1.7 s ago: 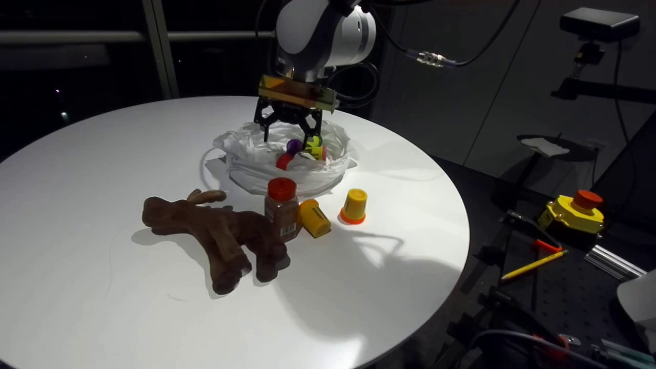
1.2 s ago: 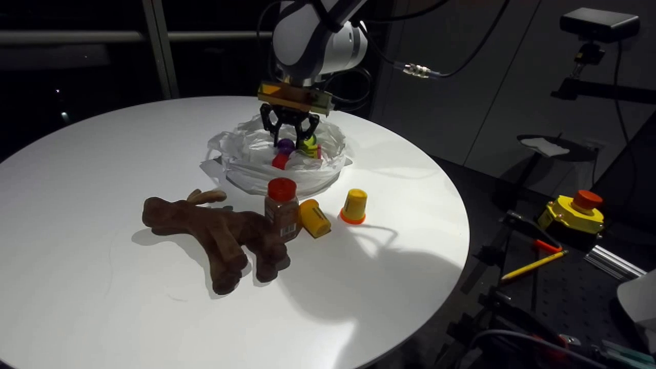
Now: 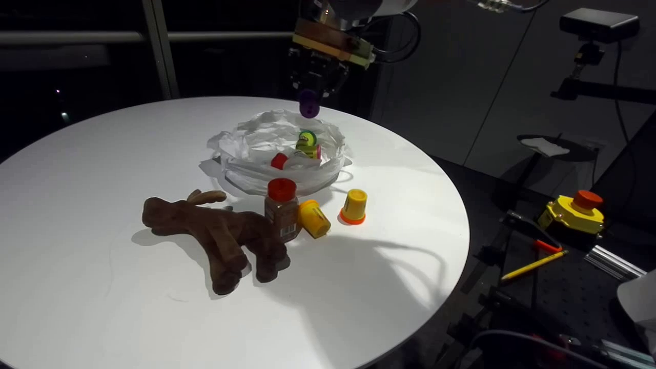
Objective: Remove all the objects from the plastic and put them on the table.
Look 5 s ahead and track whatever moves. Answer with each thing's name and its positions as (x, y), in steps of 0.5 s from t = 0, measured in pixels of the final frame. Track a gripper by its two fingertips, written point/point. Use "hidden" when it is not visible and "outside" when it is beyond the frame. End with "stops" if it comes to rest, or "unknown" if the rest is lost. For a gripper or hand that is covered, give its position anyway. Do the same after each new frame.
purple tub: (309, 104) (358, 154) (357, 179) (359, 187) stops
gripper: (316, 102)/(299, 97) (364, 151)/(347, 150) (362, 177)/(344, 176) (363, 186)/(346, 186) (372, 185)/(344, 185) (372, 170)/(337, 167) (352, 111)/(314, 102) (325, 95)/(285, 87) (317, 129)/(282, 122) (311, 139)/(279, 132) (313, 143)/(285, 137)

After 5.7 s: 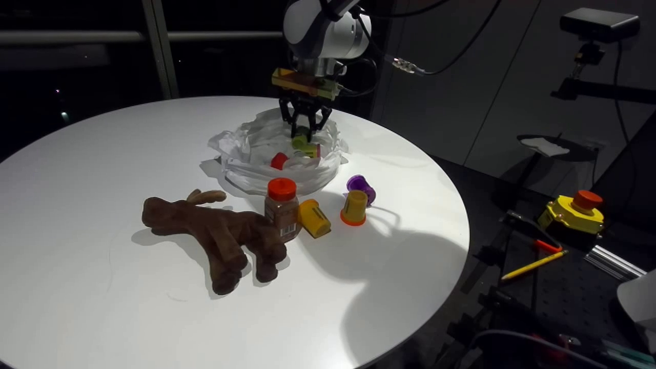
green tub with teal lid: (300, 137) (327, 141) (353, 145) (373, 154) (370, 169) (378, 168) (384, 167) stops
gripper: (308, 141)/(296, 137) (302, 113)/(287, 109) (333, 115)/(319, 112) (381, 157)/(367, 157) (371, 173)/(357, 174) (386, 168)/(372, 169) (397, 161)/(369, 164) (390, 129)/(357, 128) (349, 115)/(309, 107) (316, 117)/(277, 108) (324, 133)/(288, 132)

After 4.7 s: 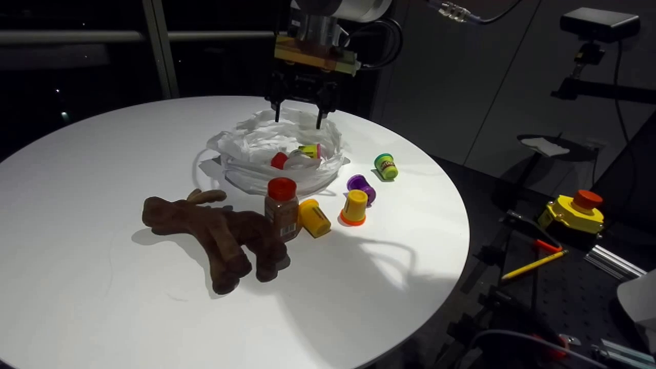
yellow-green tub with pink lid: (310, 152) (310, 152) (310, 152) (309, 150) (308, 149) (322, 137) (341, 120) (351, 127) (351, 142) stops
gripper: (317, 127)/(280, 122) (328, 135)/(292, 136) (323, 142)/(289, 144) (323, 148)/(291, 150) (319, 151)/(299, 152) (318, 124)/(298, 124) (347, 99)/(327, 96) (362, 129)/(344, 127) (361, 143)/(343, 141) (364, 139)/(340, 137) (357, 99)/(326, 93)

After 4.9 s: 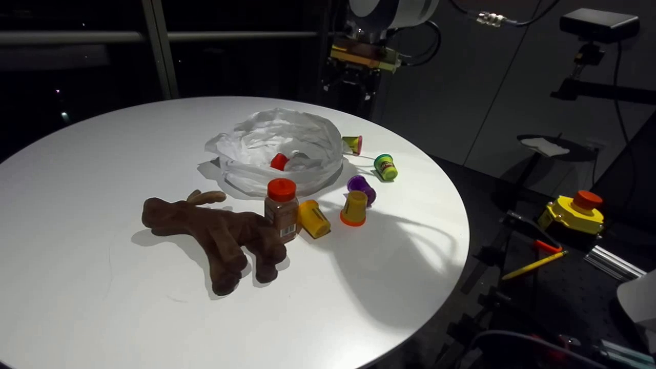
white pill bottle: (301, 162) (301, 162) (301, 162) (301, 162) (303, 164) (306, 167) (308, 171) (310, 172) (310, 172) (313, 171) (317, 169)
red toy strawberry: (280, 162) (280, 162) (280, 162) (281, 162) (282, 164) (284, 168) (285, 172) (286, 173) (286, 173) (288, 172) (293, 171)
white plastic bag: (278, 152) (278, 152) (278, 152) (280, 152) (282, 154) (285, 156) stops
gripper: (360, 105)/(329, 98) (324, 89)/(288, 90) (314, 123)/(281, 133) (319, 140)/(290, 152) (318, 142)/(290, 154) (315, 145)/(287, 155) (320, 150)/(292, 162) (323, 141)/(295, 151) (332, 152)/(308, 164) (331, 158)/(307, 171) (320, 162)/(309, 169)

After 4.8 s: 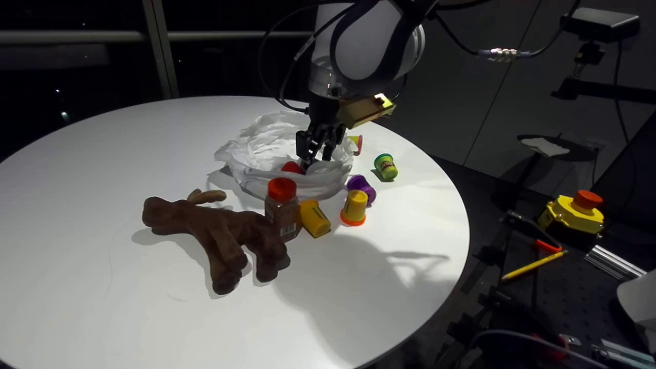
white pill bottle: (317, 170) (317, 168) (326, 134) (364, 116) (390, 150) (394, 172) (398, 194) (395, 197) stops
gripper: (325, 161)/(308, 170) (321, 162)/(310, 168) (328, 133)/(315, 135) (373, 113)/(358, 112) (396, 146)/(382, 146) (399, 185)/(384, 187) (405, 190)/(389, 193) (413, 174)/(381, 178) (381, 114)/(348, 118) (323, 107)/(286, 113) (313, 141)/(279, 153)

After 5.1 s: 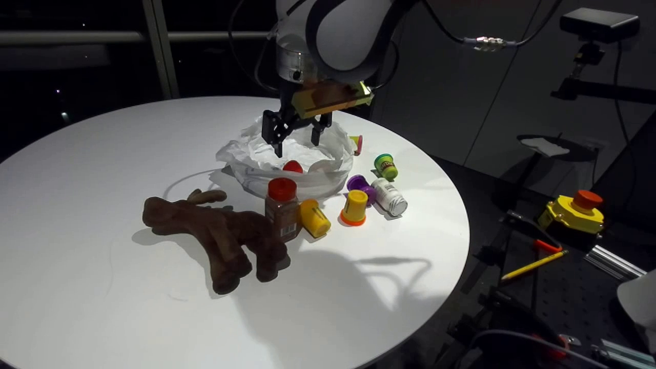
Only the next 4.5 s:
red toy strawberry: (292, 170) (293, 170) (294, 168) (300, 158) (324, 147) (356, 177) (352, 217) (343, 236) stops
gripper: (313, 143)/(280, 155) (316, 155)/(285, 168) (313, 162)/(288, 172) (304, 158)/(291, 163) (332, 135)/(318, 139) (366, 171)/(352, 179) (364, 210)/(351, 222) (346, 230)/(333, 242) (351, 228)/(336, 243) (379, 195)/(344, 218)

